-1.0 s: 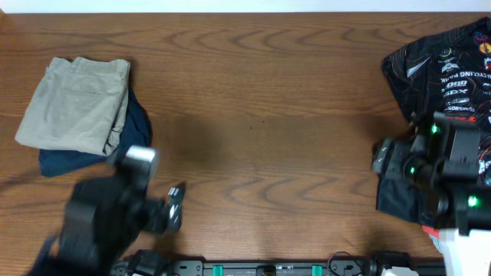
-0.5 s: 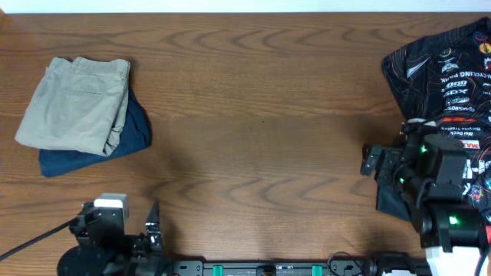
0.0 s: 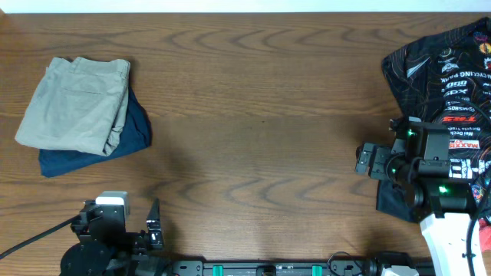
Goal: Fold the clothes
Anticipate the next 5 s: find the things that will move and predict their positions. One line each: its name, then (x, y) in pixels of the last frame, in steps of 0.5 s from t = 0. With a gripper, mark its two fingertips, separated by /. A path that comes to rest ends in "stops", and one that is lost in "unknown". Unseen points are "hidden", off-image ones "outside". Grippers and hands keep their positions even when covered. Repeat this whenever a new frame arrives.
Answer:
robot's left gripper: (108, 197)/(157, 199) (108, 197)/(157, 199) (109, 197)/(157, 199) (109, 197)/(157, 199) (109, 197)/(157, 199) (109, 197)/(157, 199) (109, 197)/(157, 199) (97, 199)/(146, 195) (105, 175)/(150, 168) (119, 153)/(161, 150) (129, 157)/(169, 156)
robot's right gripper: (358, 150)/(398, 156) (357, 151)/(397, 158) (353, 137)/(397, 134) (352, 145)/(396, 138) (345, 158)/(388, 149) stops

